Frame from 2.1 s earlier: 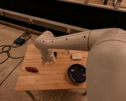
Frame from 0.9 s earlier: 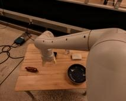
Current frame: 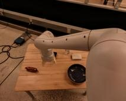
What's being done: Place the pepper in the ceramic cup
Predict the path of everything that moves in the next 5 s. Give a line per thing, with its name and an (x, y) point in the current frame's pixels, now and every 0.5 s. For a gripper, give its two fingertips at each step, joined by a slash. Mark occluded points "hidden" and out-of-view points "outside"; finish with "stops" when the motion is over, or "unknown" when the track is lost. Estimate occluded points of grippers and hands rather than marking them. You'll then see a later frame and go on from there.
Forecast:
robot's right gripper: (44, 67)/(56, 65) (44, 67)/(56, 65) (44, 67)/(56, 65) (44, 67)/(56, 65) (44, 67)/(56, 65) (44, 67)/(56, 65) (44, 68)/(57, 66) (40, 73)/(51, 68) (36, 77)/(45, 68) (34, 76)/(42, 67) (33, 75)/(40, 67)

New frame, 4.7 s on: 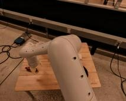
dark red pepper: (31, 69) (31, 69) (31, 69) (31, 69) (30, 67) (29, 64) (29, 59) (30, 55) (30, 52) stops
robot's right gripper: (34, 76)/(41, 67) (31, 75)/(38, 67) (29, 76)/(35, 68) (29, 75)/(34, 68) (30, 71)/(31, 70) (29, 66)/(29, 66) (31, 62)/(31, 61) (30, 57)/(31, 57) (31, 54)/(31, 54) stops

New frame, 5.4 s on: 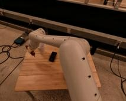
dark red pepper: (30, 51) (32, 48) (34, 45) (36, 42) (37, 42) (38, 41) (39, 40) (40, 39) (41, 40) stops
robot's right gripper: (31, 52)/(31, 52) (32, 50)/(32, 49) (33, 45)/(34, 45) (37, 43)/(38, 43) (38, 43)/(38, 43) (37, 43)/(38, 43) (39, 41)/(40, 41) (41, 40)/(42, 40) (39, 42)/(43, 41) (39, 42)/(43, 41) (40, 42)/(42, 41)

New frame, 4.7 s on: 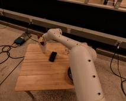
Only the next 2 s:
dark red pepper: (41, 40) (41, 40) (41, 40) (43, 46) (42, 46)
robot's right gripper: (39, 42)/(43, 41) (39, 42)/(43, 41) (37, 43)/(45, 40) stops

